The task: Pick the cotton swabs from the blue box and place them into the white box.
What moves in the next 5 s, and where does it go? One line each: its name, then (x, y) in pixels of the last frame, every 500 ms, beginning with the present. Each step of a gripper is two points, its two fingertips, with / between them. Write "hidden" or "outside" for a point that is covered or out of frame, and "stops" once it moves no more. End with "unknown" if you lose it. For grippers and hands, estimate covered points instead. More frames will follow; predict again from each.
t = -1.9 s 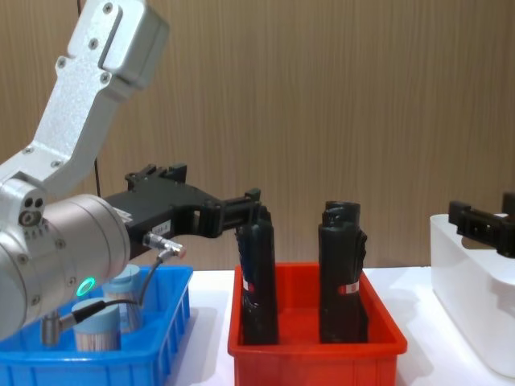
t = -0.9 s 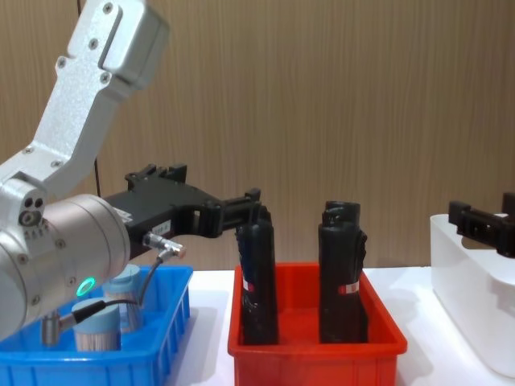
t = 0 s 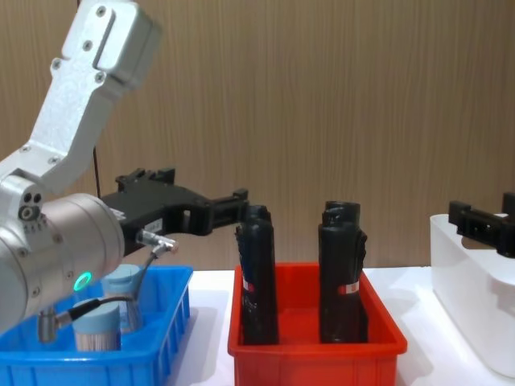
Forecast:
cotton swab jar with blue lid: (98, 335) (98, 335) (98, 335) (98, 335) (98, 335) (98, 335) (100, 329) (111, 299) (121, 268) (139, 236) (188, 200)
left gripper: (243, 199)/(169, 177) (201, 210)/(130, 196) (166, 228)/(97, 223) (153, 250)/(86, 249) (142, 271)/(80, 272) (135, 290)/(81, 291) (130, 299)/(83, 299) (139, 269)/(93, 268) (147, 239)/(102, 237) (163, 207)/(119, 205) (210, 169)/(170, 166)

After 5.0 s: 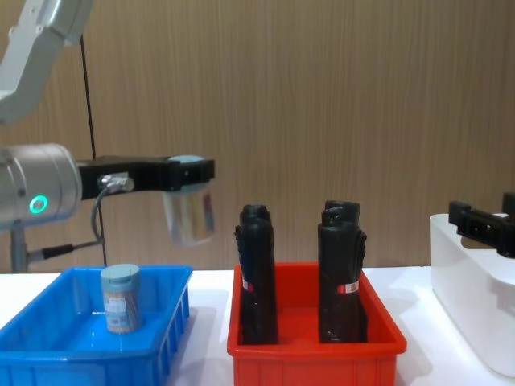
cotton swab jar with blue lid: (188, 200) (230, 195) (261, 192) (272, 192) (275, 193) stops
left gripper: (210, 169)/(170, 166) (252, 162)/(215, 160) (284, 157)/(248, 156) (294, 157)/(259, 155) (298, 157)/(262, 155) stops
right gripper: (455, 212)/(508, 203) (455, 212)/(508, 203) (455, 212)/(508, 203) (453, 213)/(506, 203) (450, 213)/(503, 203) (419, 216)/(469, 201) (368, 222)/(420, 196) (335, 222)/(388, 192) (312, 222)/(363, 193) (290, 223)/(340, 199) (280, 224)/(329, 202)

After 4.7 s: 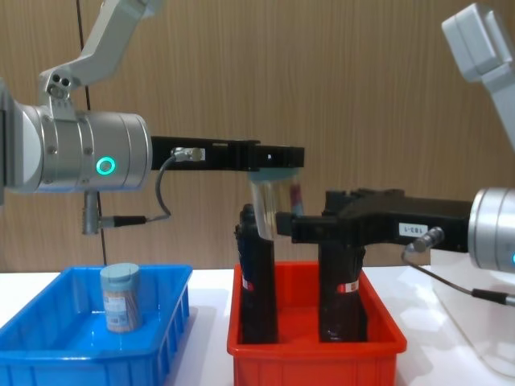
cotton swab jar with blue lid: (277, 193) (277, 193) (277, 193) (277, 193) (280, 191) (278, 191) (278, 191) (278, 202) (279, 219) (281, 218) (292, 221)
left gripper: (299, 157)/(263, 155) (299, 157)/(263, 155) (299, 157)/(263, 155) (299, 157)/(263, 155) (299, 157)/(263, 155) (299, 157)/(263, 155) (299, 156)/(263, 155) (302, 157)/(260, 155) (305, 158)/(254, 156) stops
right gripper: (282, 224)/(331, 201) (279, 224)/(328, 203) (277, 225)/(325, 206) (274, 226)/(322, 208) (272, 227)/(319, 209) (262, 225)/(310, 208) (260, 221)/(304, 208) (259, 217)/(298, 207) (258, 214)/(296, 205) (261, 214)/(299, 205) (272, 215)/(310, 207)

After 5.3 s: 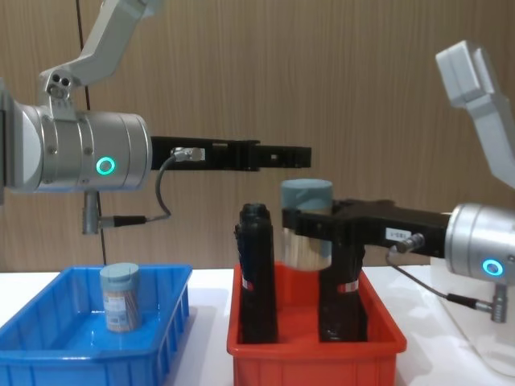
cotton swab jar with blue lid: (307, 225) (340, 230) (386, 228) (431, 205) (469, 193) (498, 195) (513, 240) hidden hidden hidden hidden
left gripper: (307, 158)/(253, 155) (307, 158)/(253, 155) (307, 158)/(253, 155) (307, 158)/(253, 155) (307, 158)/(253, 155) (307, 158)/(253, 155) (307, 158)/(253, 155) (307, 158)/(253, 155) (305, 160)/(251, 157) (299, 171)/(242, 164) (284, 189)/(222, 174)
right gripper: (287, 219)/(325, 211) (320, 224)/(359, 216) (365, 221)/(405, 213) (410, 201)/(450, 194) (449, 190)/(485, 184) (478, 191)/(506, 186) (494, 197)/(513, 193) (499, 202)/(513, 198) (501, 202)/(513, 198) (498, 205)/(513, 200) (489, 213)/(513, 206)

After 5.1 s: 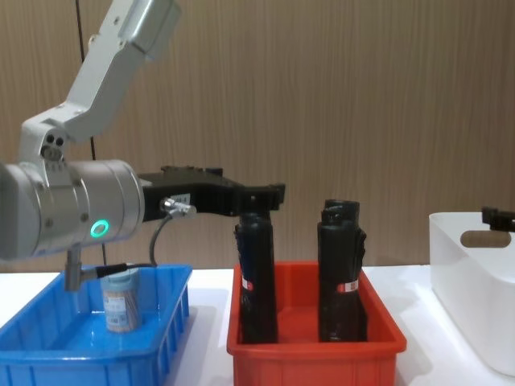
left gripper: (280, 194)/(216, 176) (266, 199)/(196, 177) (257, 199)/(182, 174) stops
right gripper: (487, 216)/(513, 208) (475, 222)/(513, 214) (463, 225)/(513, 216) (452, 223)/(513, 212) (446, 216)/(513, 206) (445, 215)/(513, 205) (445, 222)/(513, 211) (438, 233)/(502, 221) (422, 234)/(477, 225) (399, 235)/(446, 227) (374, 243)/(416, 233)

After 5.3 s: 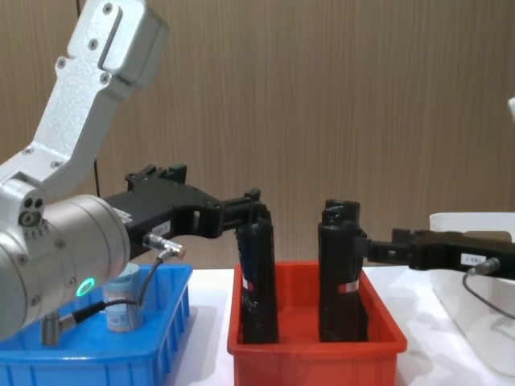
black garbage bag roll: (341, 287) (341, 287) (341, 287) (341, 287) (340, 285) (342, 286) (343, 285) (347, 260) (354, 227) (387, 163) (415, 130)
right gripper: (358, 247)/(398, 237) (342, 252)/(380, 241) (340, 250)/(378, 241) (338, 255)/(375, 244) (334, 261)/(371, 249) (328, 262)/(365, 250) (326, 261)/(359, 251) (331, 235)/(363, 226) (341, 201)/(372, 194) (377, 139)/(408, 134) (406, 107)/(436, 101)

